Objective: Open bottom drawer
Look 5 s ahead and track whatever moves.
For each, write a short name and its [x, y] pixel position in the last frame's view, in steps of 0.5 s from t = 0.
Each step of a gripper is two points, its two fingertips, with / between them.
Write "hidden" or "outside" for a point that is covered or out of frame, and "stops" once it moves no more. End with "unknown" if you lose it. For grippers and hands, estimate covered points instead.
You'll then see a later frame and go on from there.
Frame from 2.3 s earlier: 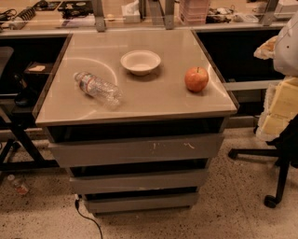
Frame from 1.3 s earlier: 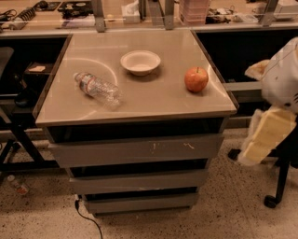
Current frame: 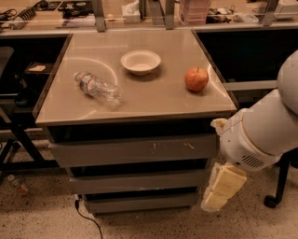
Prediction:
robot gripper with yellow fingers: [212, 123]/[207, 208] [186, 156]/[178, 232] [169, 196]/[159, 237] [166, 197]/[157, 237] [163, 199]/[155, 237] [162, 198]/[154, 237] [162, 197]/[153, 237] [166, 199]/[157, 237] [168, 199]/[158, 237] [169, 199]/[159, 236] [173, 196]/[161, 230]

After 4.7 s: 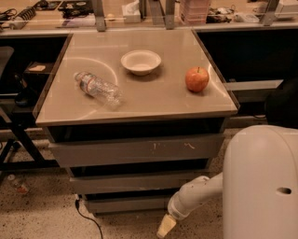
robot gripper with yellow fingers: [169, 198]/[160, 236] [173, 196]/[161, 229] [174, 195]/[161, 226] [174, 196]/[161, 229] [176, 195]/[161, 228] [178, 193]/[162, 225] [180, 190]/[163, 222] [176, 191]/[160, 223] [172, 192]/[156, 225] [172, 193]/[157, 228] [173, 195]/[159, 232]

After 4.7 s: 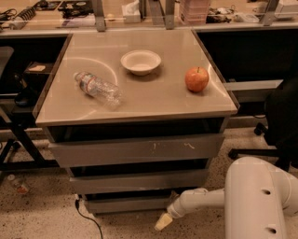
gray drawer: [141, 201] [141, 202] [142, 204] [142, 207] [142, 209] [142, 209] [142, 211] [143, 217] [143, 219] stops
robot gripper with yellow fingers: [172, 193]/[157, 228] [173, 196]/[159, 234] [175, 199]/[161, 236] [176, 202]/[163, 237] [177, 205]/[164, 237] [178, 205]/[164, 237] [179, 209]/[168, 237] [184, 218]/[175, 237] [184, 219]/[175, 237] [184, 219]/[175, 237] outside

